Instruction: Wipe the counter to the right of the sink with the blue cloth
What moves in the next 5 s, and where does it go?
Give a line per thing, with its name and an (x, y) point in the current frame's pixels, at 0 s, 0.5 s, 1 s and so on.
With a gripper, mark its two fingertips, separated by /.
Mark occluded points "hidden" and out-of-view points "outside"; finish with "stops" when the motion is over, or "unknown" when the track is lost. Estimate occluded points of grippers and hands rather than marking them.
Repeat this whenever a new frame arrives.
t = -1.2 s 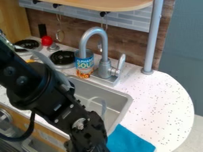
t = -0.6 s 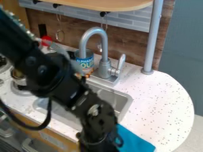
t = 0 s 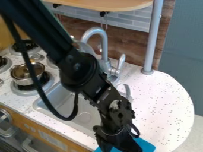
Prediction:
blue cloth: (125, 150) (125, 150) (127, 148) (134, 142) (142, 131) (147, 119) (151, 106) (148, 107) (140, 118) (141, 137) (146, 151)
black robot gripper: (106, 151)/(132, 151) (115, 151)/(141, 151) (122, 148)/(146, 151) (131, 141)/(153, 148) (140, 129)/(160, 137) (143, 116)/(163, 123) (147, 104)/(166, 109) (144, 106)/(163, 109) (136, 116)/(156, 120) (135, 136)/(158, 139) (138, 151)/(162, 151)

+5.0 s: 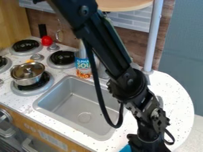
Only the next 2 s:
blue cloth: (146, 151) (150, 148) (151, 140) (147, 127) (147, 123)
black robot gripper: (138, 151)/(162, 151) (145, 146)/(168, 151) (148, 136)/(170, 144) (145, 120)/(166, 126) (148, 112)/(169, 116)

